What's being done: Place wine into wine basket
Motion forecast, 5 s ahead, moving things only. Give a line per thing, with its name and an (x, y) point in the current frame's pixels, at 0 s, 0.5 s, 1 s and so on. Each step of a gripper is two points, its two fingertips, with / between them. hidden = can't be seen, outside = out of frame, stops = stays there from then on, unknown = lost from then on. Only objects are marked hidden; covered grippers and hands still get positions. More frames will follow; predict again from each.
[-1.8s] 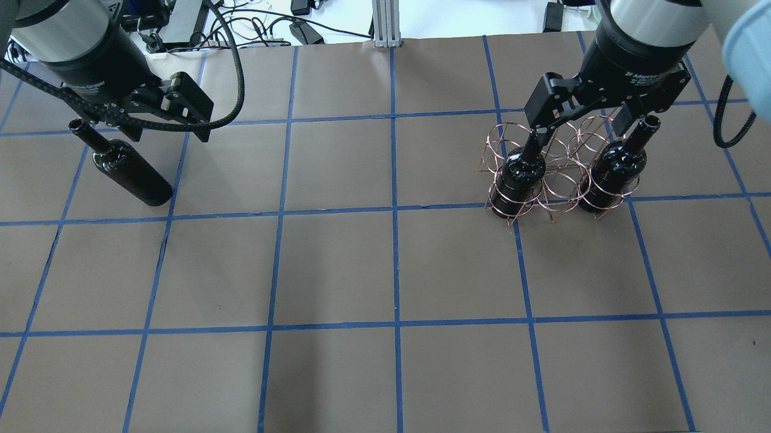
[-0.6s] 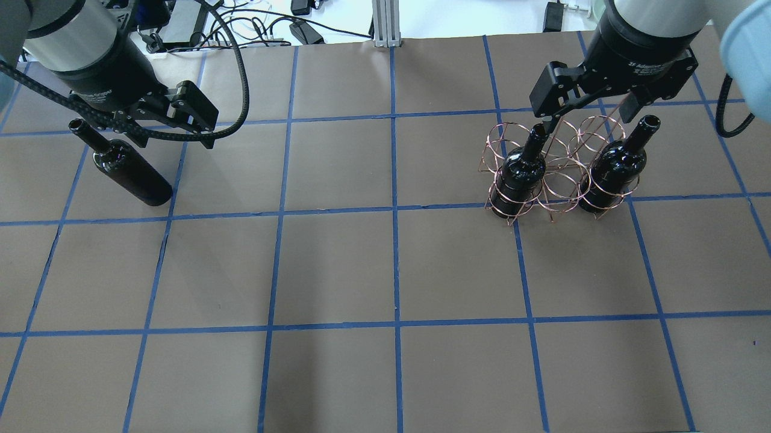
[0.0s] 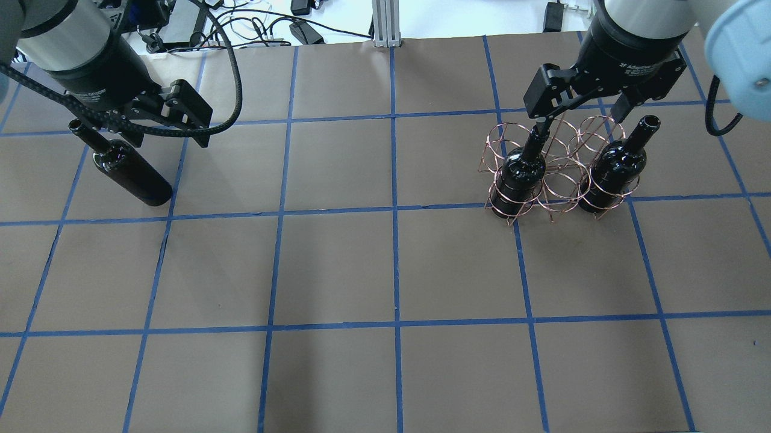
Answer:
dark wine bottle: (128, 167) (128, 167) (128, 167) (128, 167) (128, 167) (128, 167) (128, 167) (128, 166) (131, 164) (133, 162) (190, 178)
robot's left gripper: (142, 142)/(203, 141) (139, 140)/(199, 140) (81, 125)/(139, 125) (25, 100)/(78, 104) (45, 112)/(92, 115) (60, 124)/(104, 127) (72, 133)/(108, 134) (81, 138)/(107, 139) (84, 142)/(106, 143) (88, 139)/(104, 140) (146, 120)/(164, 119)
robot's right gripper: (540, 127)/(609, 118) (537, 106)/(605, 98) (535, 106)/(602, 97) (533, 110)/(599, 101) (534, 111)/(600, 103) (534, 113)/(598, 108) (544, 122)/(579, 120) (558, 123)/(558, 123) (553, 124)/(559, 123) (535, 122)/(580, 120) (534, 122)/(584, 119)

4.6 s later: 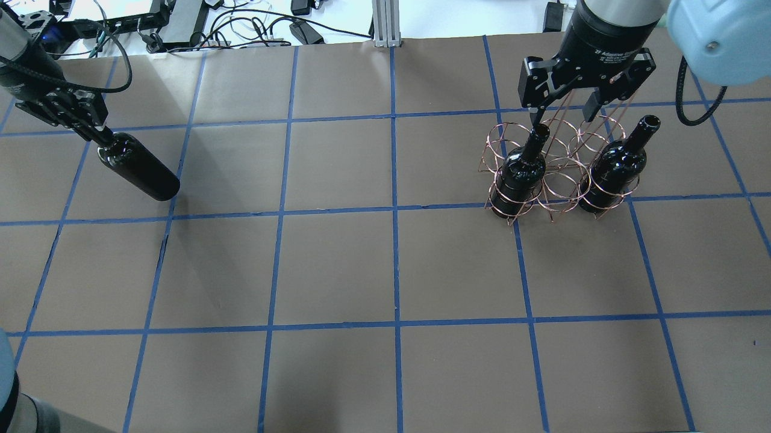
dark wine bottle: (134, 161) (205, 182) (276, 203) (347, 223) (360, 242) (368, 260) stops
robot's left gripper: (92, 136)/(108, 136) (169, 120)/(187, 119) (272, 161)/(291, 160) (325, 198)/(344, 200) (346, 233)/(365, 236) (351, 242)/(370, 246) (343, 239)/(376, 245) (309, 192)/(367, 199) (205, 119)/(269, 115) (90, 109)/(152, 98) (56, 120)/(116, 108)
robot's right gripper: (533, 122)/(583, 119) (535, 122)/(584, 119) (535, 125)/(584, 122) (534, 127)/(584, 124) (534, 126)/(584, 123) (534, 127)/(584, 124) (534, 128)/(583, 125) (529, 130)/(579, 127) (476, 158)/(526, 156) (389, 204)/(439, 206) (335, 234)/(383, 235)

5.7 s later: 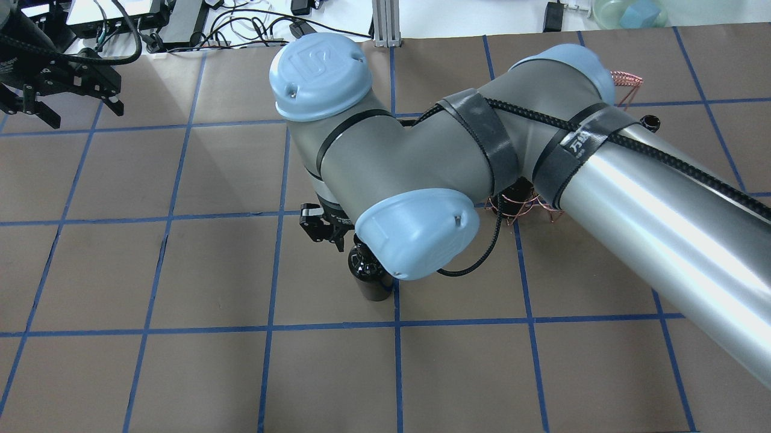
dark wine bottle: (371, 266) (371, 266) (371, 266) (371, 266) (371, 264) (371, 258) (424, 239) (517, 207) (599, 175) (602, 155) (597, 149)
robot's left gripper: (61, 123)/(119, 111) (65, 123)/(124, 111) (74, 121)/(132, 111) (78, 125)/(136, 114) (81, 126)/(138, 115) (80, 126)/(138, 116) (81, 127)/(139, 116) (106, 118)/(164, 111) (137, 118)/(196, 116) stops
robot's right gripper: (340, 246)/(385, 245) (342, 247)/(386, 246) (344, 248)/(382, 247) (346, 248)/(381, 247) (353, 249)/(373, 248) (355, 236)/(376, 235) (426, 212)/(449, 210) (551, 174)/(577, 173) (615, 142)/(641, 142) (616, 115)/(641, 114) (609, 111)/(633, 108)

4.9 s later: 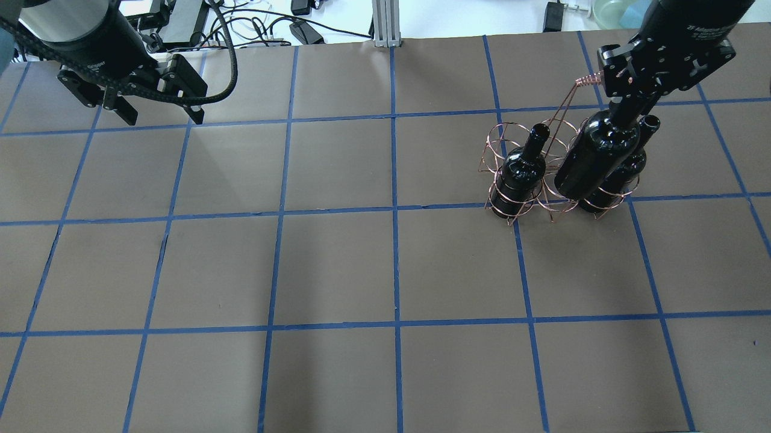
dark wine bottle: (599, 150) (592, 144) (592, 144) (592, 146) (590, 149) (588, 150) (583, 155) (578, 161) (574, 167) stops
robot's left gripper: (137, 120)/(198, 119) (136, 124)/(197, 122) (142, 133)/(202, 132) stops
robot's right gripper: (611, 112)/(635, 109) (606, 107)/(629, 105) (614, 105)/(637, 103) (613, 106)/(635, 105) (606, 112)/(628, 111) (604, 113)/(625, 113) (597, 118)/(618, 118) (591, 127)/(612, 127) (585, 134)/(605, 134) (581, 132)/(600, 132) (579, 138)/(598, 138)

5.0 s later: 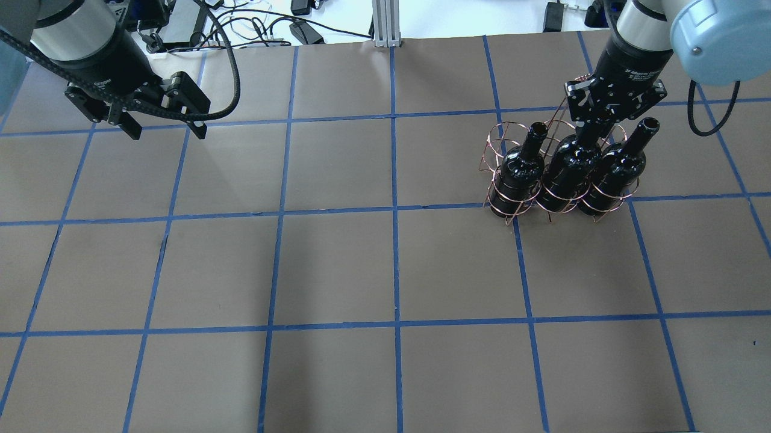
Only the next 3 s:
robot's right gripper: (578, 138)/(598, 138) (575, 146)/(594, 146) (569, 140)/(605, 140) (576, 122)/(638, 122) (544, 139)/(613, 140) (523, 148)/(592, 146) (521, 151)/(591, 149)

